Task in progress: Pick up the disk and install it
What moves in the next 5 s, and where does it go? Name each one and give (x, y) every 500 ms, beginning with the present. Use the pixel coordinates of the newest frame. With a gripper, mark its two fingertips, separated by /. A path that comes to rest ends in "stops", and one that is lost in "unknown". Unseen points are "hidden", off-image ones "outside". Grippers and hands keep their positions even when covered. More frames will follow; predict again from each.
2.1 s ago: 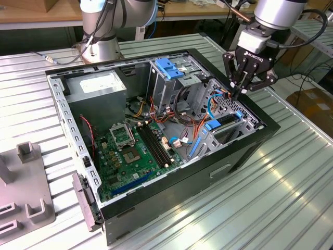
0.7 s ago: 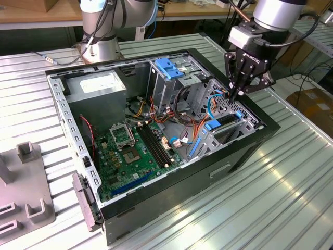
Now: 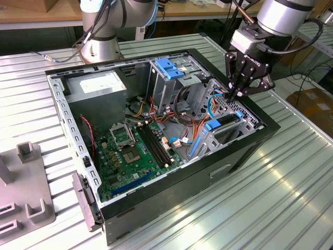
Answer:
black power connector with coloured wires: (227, 99) (228, 103) (229, 106) (228, 108) (228, 109) (228, 110) stops
gripper: (232, 96)/(234, 98) (234, 99)/(236, 101) (235, 103)/(237, 104) (235, 105)/(237, 107) (235, 106)/(236, 108) (234, 107)/(236, 109) (234, 109)/(235, 110) stops

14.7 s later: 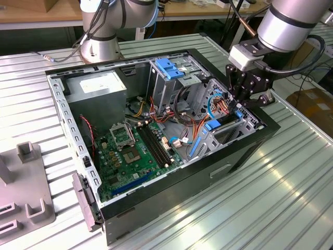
gripper: (231, 106)/(235, 110) (233, 108)/(233, 108) (233, 108)/(233, 108) (233, 108)/(233, 108) (234, 107)/(234, 107) (235, 104)/(235, 104) (237, 101)/(237, 101) (236, 101)/(236, 101) (237, 98)/(237, 98) (234, 95)/(234, 95) (231, 92)/(231, 92)

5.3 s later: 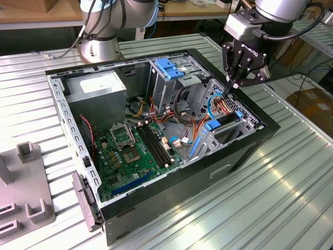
gripper: (229, 91)/(229, 91) (229, 90)/(229, 90) (224, 86)/(229, 91) (223, 87)/(229, 92) (223, 89)/(229, 94) (225, 92)/(227, 94) (225, 93)/(227, 94) (227, 96)/(229, 98) (228, 98)/(229, 100) stops

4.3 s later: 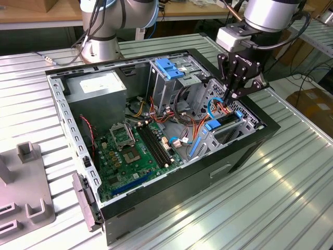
gripper: (228, 99)/(229, 100) (227, 100)/(229, 101) (227, 101)/(228, 102) (227, 103)/(229, 104) (228, 104)/(230, 106) (228, 106)/(230, 108) (228, 107)/(230, 109) (229, 106)/(230, 108) (227, 106)/(229, 108) stops

